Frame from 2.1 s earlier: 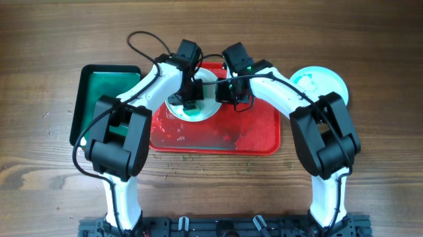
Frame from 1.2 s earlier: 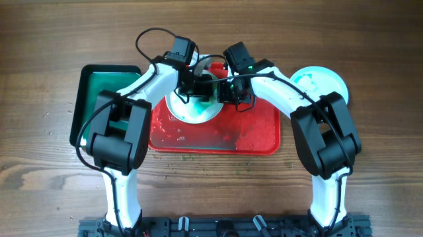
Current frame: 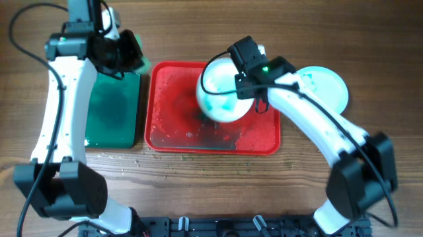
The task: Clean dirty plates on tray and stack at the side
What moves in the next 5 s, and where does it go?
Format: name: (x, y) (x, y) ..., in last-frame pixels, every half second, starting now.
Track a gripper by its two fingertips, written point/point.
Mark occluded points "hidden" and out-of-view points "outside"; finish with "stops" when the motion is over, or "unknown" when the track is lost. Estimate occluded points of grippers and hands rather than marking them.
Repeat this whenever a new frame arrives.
white plate: (225, 90) (240, 69) (223, 88) (228, 92) (296, 73) (321, 88) (317, 93) stops
green sponge: (139, 58) (142, 65) (143, 70) (143, 73) (143, 73) (138, 80) (124, 96) (113, 107) stops
robot's left gripper: (140, 53)/(140, 53) (144, 64)/(144, 64) (144, 64)/(144, 64) (144, 71)/(145, 71) (144, 71)/(145, 71) (144, 71)/(144, 71) (117, 93)/(117, 93) (103, 111)/(114, 100) (72, 83)/(96, 55) stops
robot's right gripper: (254, 86)/(255, 86) (261, 65)/(261, 65) (255, 65)/(256, 65) (242, 84)/(242, 84) (342, 74)/(342, 74) (332, 93)/(347, 102) (268, 74)/(287, 77) (262, 77)/(281, 79) (266, 70)/(289, 69) (307, 95)/(350, 89) (300, 92)/(341, 85)

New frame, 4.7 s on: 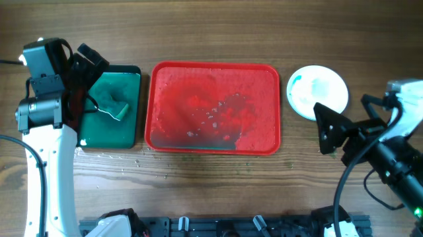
robot's left gripper: (72, 82)/(96, 55) (72, 82)/(97, 55) (72, 82)/(97, 55) (72, 82)/(97, 55) (72, 82)/(97, 55) (66, 92)/(97, 72) (106, 118)/(142, 119) (112, 124)/(147, 125) stops
robot's right gripper: (316, 105)/(361, 97) (289, 99)/(327, 90) (283, 125)/(317, 114) (281, 129)/(314, 118) stops

